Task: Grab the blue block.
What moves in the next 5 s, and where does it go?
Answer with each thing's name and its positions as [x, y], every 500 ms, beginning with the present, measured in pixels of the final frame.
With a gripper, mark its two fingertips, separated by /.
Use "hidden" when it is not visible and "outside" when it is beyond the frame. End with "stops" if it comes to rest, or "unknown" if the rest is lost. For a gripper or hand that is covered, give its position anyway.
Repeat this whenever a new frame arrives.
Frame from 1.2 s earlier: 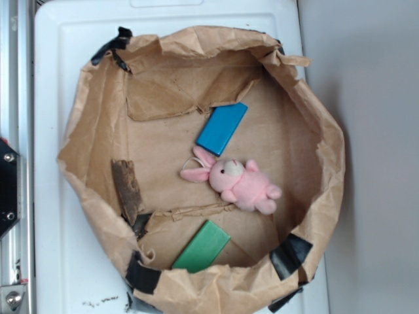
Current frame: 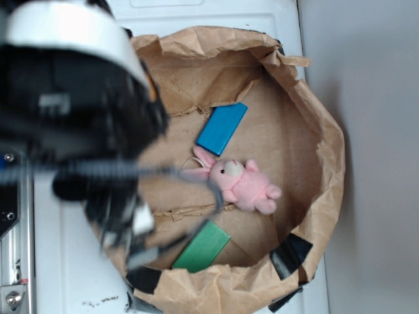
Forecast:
black robot gripper: [145, 219]/[139, 128] [176, 212]/[163, 128] [207, 206]/[187, 128] [232, 200]/[202, 128] [239, 190]/[199, 128] [244, 179]/[196, 126] [228, 172]/[181, 118] [218, 172]/[170, 118] [216, 169]/[163, 119] [214, 165]/[159, 117] [223, 167]/[164, 120]

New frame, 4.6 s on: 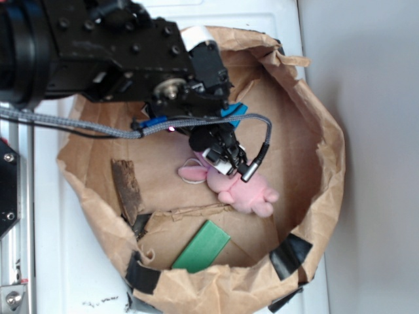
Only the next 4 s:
blue block: [222, 128] [222, 128] [222, 128] [222, 128] [222, 128] [222, 128] [222, 128] [221, 129] [211, 135]
black robot gripper: [214, 164]/[159, 116] [225, 168]/[166, 121] [240, 171]/[177, 125] [254, 169]/[193, 126] [249, 155]/[192, 117] [244, 145]/[190, 111] [245, 147]/[190, 112] [244, 148]/[190, 111] [234, 152]/[182, 117]

